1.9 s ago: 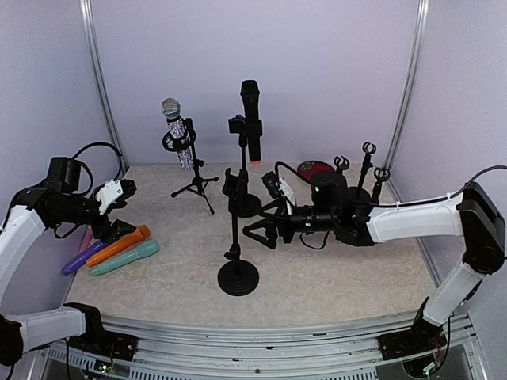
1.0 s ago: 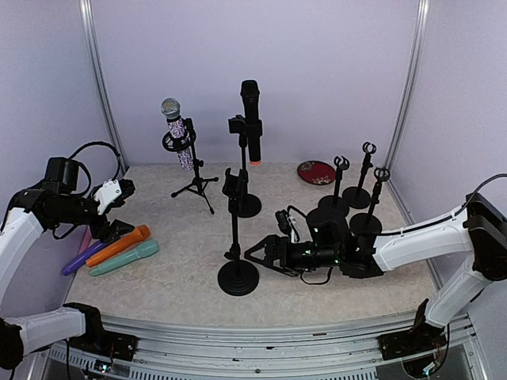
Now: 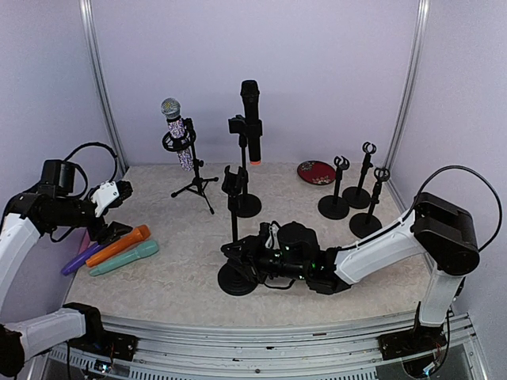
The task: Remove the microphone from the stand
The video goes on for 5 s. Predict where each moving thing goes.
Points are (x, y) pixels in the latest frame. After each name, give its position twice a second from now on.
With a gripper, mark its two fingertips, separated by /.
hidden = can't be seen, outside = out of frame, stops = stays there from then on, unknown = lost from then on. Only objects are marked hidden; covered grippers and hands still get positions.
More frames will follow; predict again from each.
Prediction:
black round-base stand with spring clip: (236, 235) (237, 225) (249, 224) (254, 220) (258, 217) (261, 214) (263, 211) (263, 211) (260, 213) (264, 211) (261, 214)
robot's right gripper: (223, 249)/(228, 260) (232, 240)/(233, 242) (246, 241)/(248, 243) (254, 241)/(257, 242) (263, 234)/(266, 233) (272, 242)/(289, 234) (279, 229)/(290, 222) (266, 228)/(271, 225) (268, 228)/(269, 227) (267, 230)/(269, 228) (266, 232)/(271, 227)

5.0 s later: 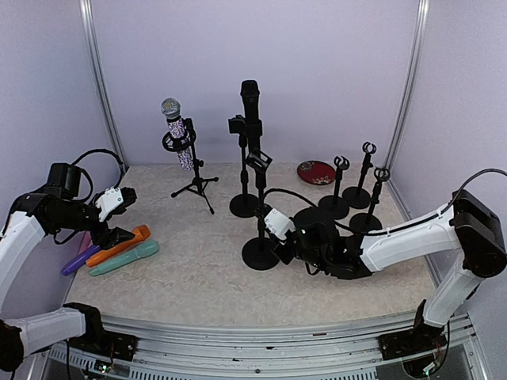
black round-base stand with spring clip: (261, 214) (263, 220) (263, 222) (267, 224) (282, 213) (309, 200) (310, 201) (309, 203) (326, 201) stops
robot's right gripper: (266, 232)/(270, 228) (267, 212)/(295, 183) (251, 198)/(277, 172) (254, 220)/(270, 204) (272, 204)/(278, 200) (309, 186)/(315, 184) (305, 191)/(310, 189) (307, 190)/(313, 188) (321, 190)/(345, 183) (300, 132)/(331, 122) (242, 139)/(266, 124)

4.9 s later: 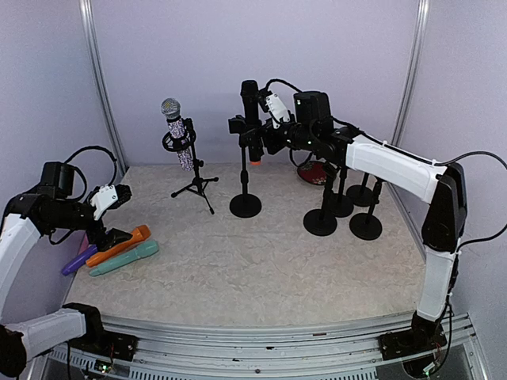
black round-base stand with wide holder: (245, 165) (245, 165) (244, 165) (242, 168) (220, 206) (212, 223) (212, 223) (212, 225) (216, 224) (220, 223) (222, 223)
black microphone with orange end: (252, 121) (253, 121) (250, 120) (246, 124) (226, 154) (218, 170) (219, 170) (218, 172) (218, 171) (218, 171) (228, 147)
robot's left gripper: (120, 206)/(130, 236) (117, 204)/(130, 235) (118, 202)/(130, 233) (119, 201)/(131, 233) (133, 184)/(141, 216) (168, 168)/(170, 197) (198, 167)/(195, 195) (203, 174)/(200, 192) (204, 175)/(201, 192) (204, 169)/(200, 195) (202, 177)/(200, 185)
robot's right gripper: (243, 137)/(268, 123) (242, 132)/(262, 121) (243, 133)/(254, 127) (238, 139)/(250, 132) (218, 172)/(228, 163) (209, 189)/(228, 166) (199, 154)/(212, 137) (200, 169)/(206, 160) stops

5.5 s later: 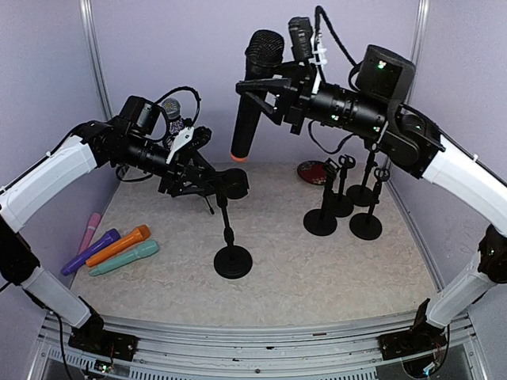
black round-base stand with wide holder: (228, 222) (228, 220) (228, 220) (228, 220) (228, 220) (228, 220) (228, 220) (228, 220) (228, 220) (222, 208) (213, 192)
black microphone with orange end: (253, 95) (229, 113) (179, 147) (156, 180) (149, 219) (143, 255) stops
robot's left gripper: (213, 173)/(211, 189) (186, 149)/(186, 186) (167, 169)/(164, 194) (160, 178)/(158, 190) (143, 202)/(144, 213) (130, 264)/(133, 274) (124, 260)/(128, 270) (123, 258)/(128, 272) (124, 222)/(134, 252) (131, 217)/(138, 249) (145, 213)/(147, 252)
robot's right gripper: (238, 86)/(245, 76) (221, 102)/(229, 91) (149, 159)/(158, 147) (136, 148)/(148, 133) (176, 150)/(201, 124) (235, 188)/(255, 172) (243, 223)/(265, 207) (226, 242)/(245, 229) (222, 235)/(236, 227) (223, 230)/(229, 227) (205, 210)/(211, 208)

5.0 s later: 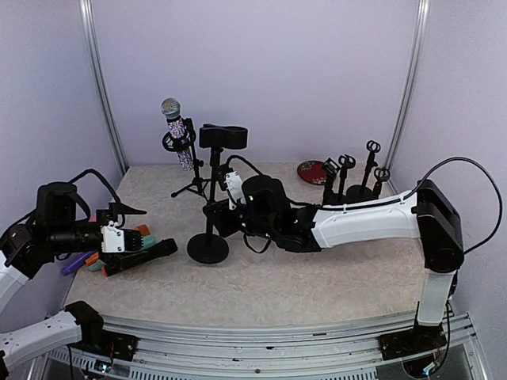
black round-base stand with wide holder: (214, 193) (206, 179) (203, 176) (198, 165) (182, 151) (180, 155) (181, 164) (183, 172) (214, 188) (263, 187) (274, 188)
robot's left gripper: (145, 213)/(147, 252) (167, 228)/(164, 256) (175, 236)/(173, 245) (175, 230)/(175, 236) (174, 227)/(176, 233) (174, 221)/(175, 226) (172, 217)/(173, 223) (172, 219)/(173, 224) (170, 203)/(173, 237) (145, 183)/(152, 221) (138, 178)/(151, 212)
robot's right gripper: (205, 210)/(211, 208) (193, 197)/(199, 196) (188, 194)/(194, 193) (184, 185)/(189, 184) (175, 180)/(173, 176) (184, 170)/(196, 161) (171, 176)/(193, 165) (169, 181)/(181, 174) (200, 193)/(206, 189) (259, 188)/(265, 186) (270, 188)/(276, 187)

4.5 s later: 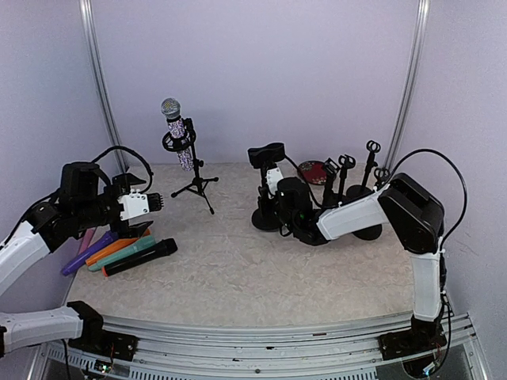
black round-base stand with wide holder: (267, 187) (275, 189) (280, 191) stops
glittery microphone with silver head: (178, 133) (178, 133) (178, 133) (178, 133) (178, 133) (180, 133) (185, 134) (186, 132) (187, 133) (187, 134) (194, 146)
black tripod stand with shock mount: (193, 165) (193, 165) (193, 165) (193, 165) (193, 165) (193, 165) (194, 165) (194, 165) (194, 165) (195, 165) (209, 171)
robot's left gripper: (144, 183)/(151, 221) (138, 177)/(151, 211) (145, 150)/(163, 169) (150, 136)/(160, 133) (164, 138)/(167, 135) (166, 140)/(167, 138) (169, 143)/(169, 143) (167, 147)/(169, 143) (167, 140)/(169, 135) (177, 141)/(178, 138) (184, 146)/(185, 144)
robot's right gripper: (260, 189)/(266, 187) (270, 188)/(277, 187) (272, 195)/(302, 191) (257, 212)/(286, 208) (244, 197)/(268, 194) (202, 135)/(219, 139) (196, 143)/(207, 149) (194, 145)/(204, 151) (194, 139)/(202, 144) (196, 142)/(200, 145) (204, 151)/(206, 153)

